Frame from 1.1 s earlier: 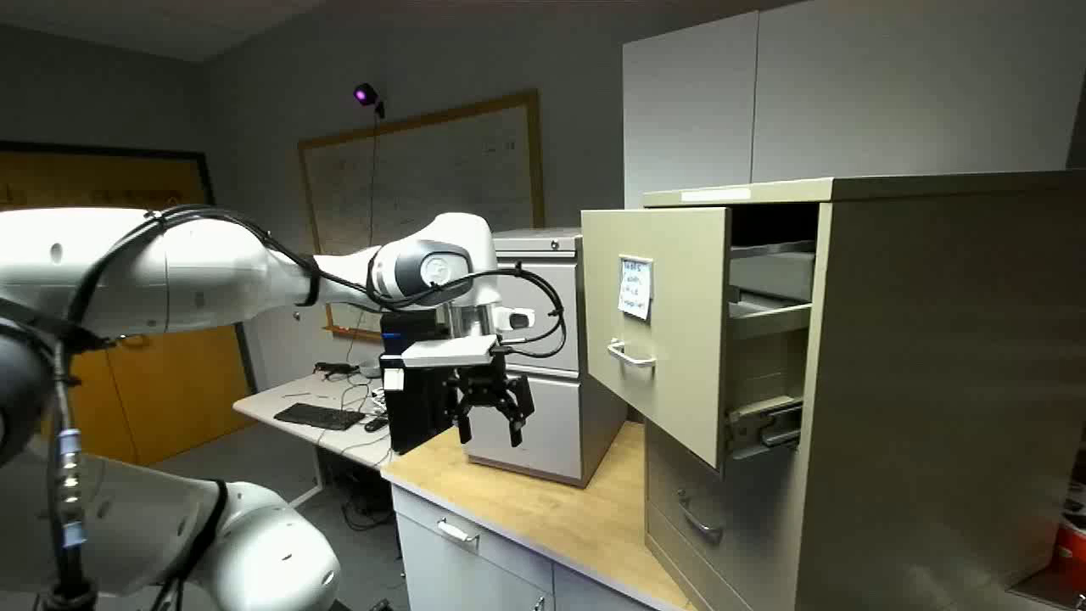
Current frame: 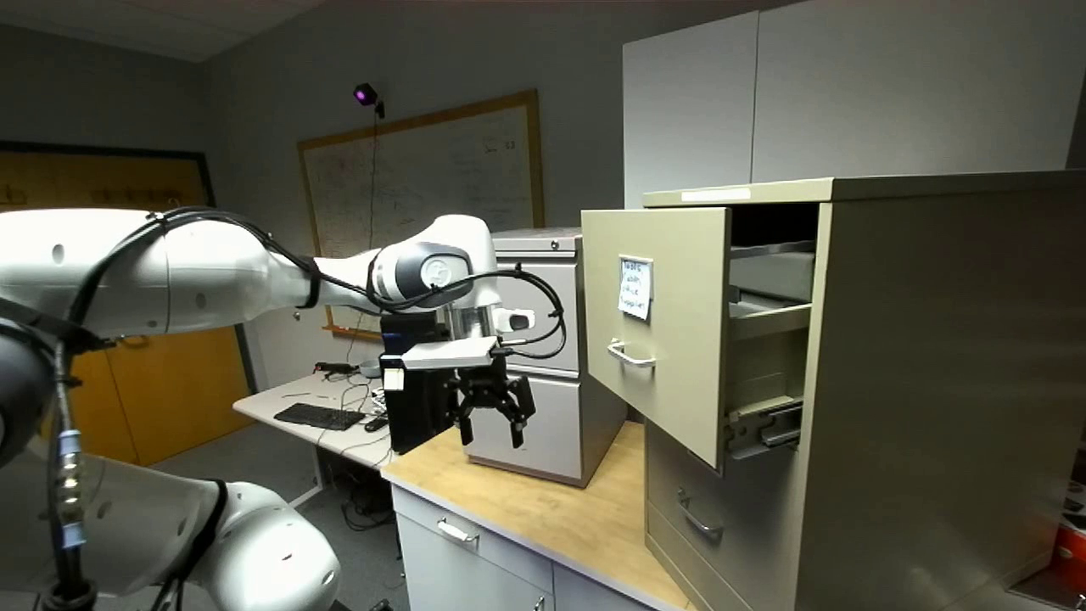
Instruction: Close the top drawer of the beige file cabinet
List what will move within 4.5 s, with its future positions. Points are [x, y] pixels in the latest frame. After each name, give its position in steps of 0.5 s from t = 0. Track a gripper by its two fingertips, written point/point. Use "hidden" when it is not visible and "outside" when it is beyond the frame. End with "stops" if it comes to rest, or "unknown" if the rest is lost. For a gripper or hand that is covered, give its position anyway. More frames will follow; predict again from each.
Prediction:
beige file drawer: [692, 322] [692, 322] [692, 322] [692, 322] [692, 322] [698, 322] [706, 321] [713, 319] stops
gripper: [517, 447]/[470, 444] [553, 414]/[511, 422] [571, 366]/[557, 374] [589, 340]/[589, 341] [599, 327]/[598, 327] [608, 326]/[608, 326] [622, 324]/[622, 324] [638, 322]/[638, 322] [648, 321]/[648, 321] [654, 320]/[654, 320]

